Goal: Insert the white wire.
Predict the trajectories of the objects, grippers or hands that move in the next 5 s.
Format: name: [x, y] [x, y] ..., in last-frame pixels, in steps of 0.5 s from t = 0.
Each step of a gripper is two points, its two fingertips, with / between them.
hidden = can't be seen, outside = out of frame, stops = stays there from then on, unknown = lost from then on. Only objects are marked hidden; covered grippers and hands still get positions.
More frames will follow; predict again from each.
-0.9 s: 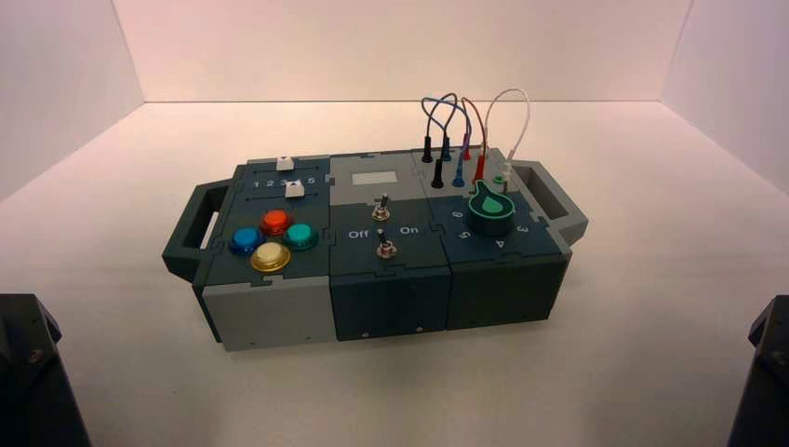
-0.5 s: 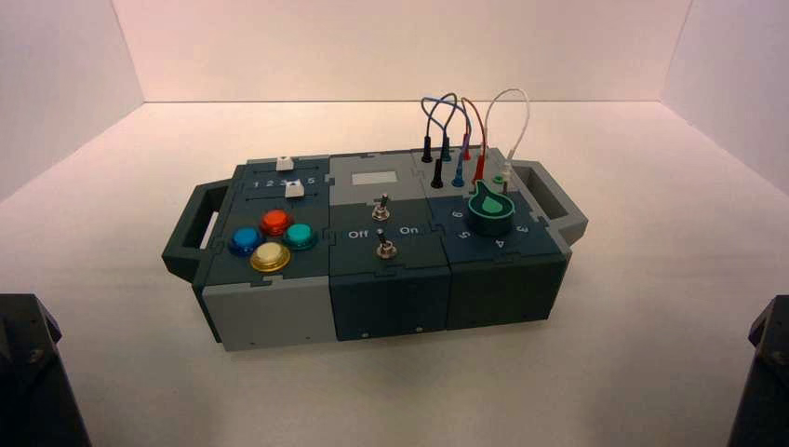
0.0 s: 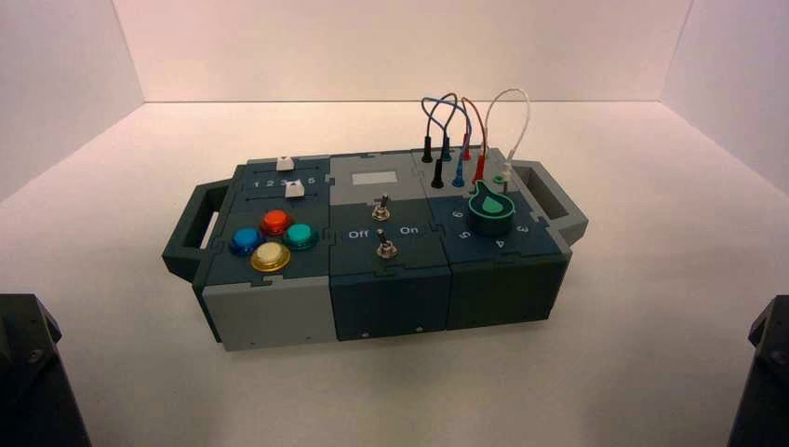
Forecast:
robot's left gripper: outside outside [342, 76]/[342, 76] [357, 119]/[357, 119] [354, 123]/[354, 123] [353, 118]/[353, 118] [355, 114]/[355, 114] [360, 104]/[360, 104] stops
robot's right gripper: outside outside [611, 51]/[674, 75] [532, 122]/[603, 141] [486, 163]/[553, 171] [475, 172]/[540, 175] [479, 175]/[533, 175] [481, 172]/[534, 171] [504, 171]/[518, 171] [507, 152]/[520, 151] [502, 150]/[516, 149]

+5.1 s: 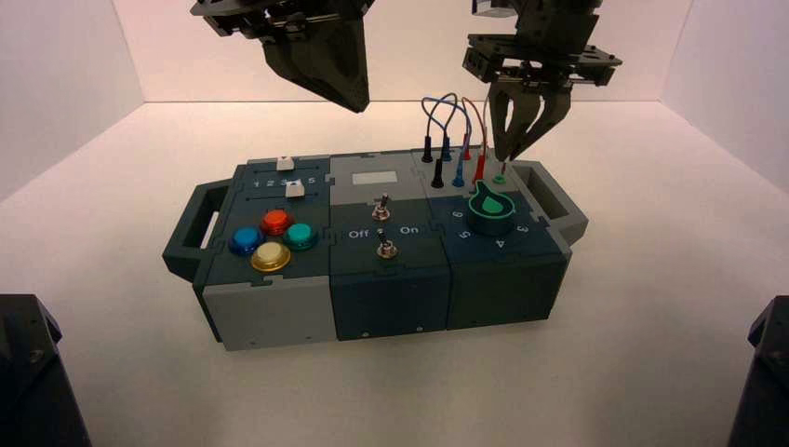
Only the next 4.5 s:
white wire: [505, 123] [505, 123] [504, 126] [504, 127] [502, 128] [495, 132] [486, 138] [484, 141] [481, 144] [480, 146]
control box with buttons: [376, 245] [376, 245] [376, 245] [376, 245] [373, 245] [363, 249] [351, 255] [347, 256] [343, 258] [340, 259]
robot's right gripper: [502, 152]/[515, 151] [500, 153]/[514, 152] [498, 157]/[511, 156] [497, 159]/[511, 158] [492, 161]/[506, 161] [486, 169]/[500, 168] [472, 177]/[486, 176] [463, 193]/[476, 189] [456, 193]/[469, 189] [441, 194]/[487, 178]

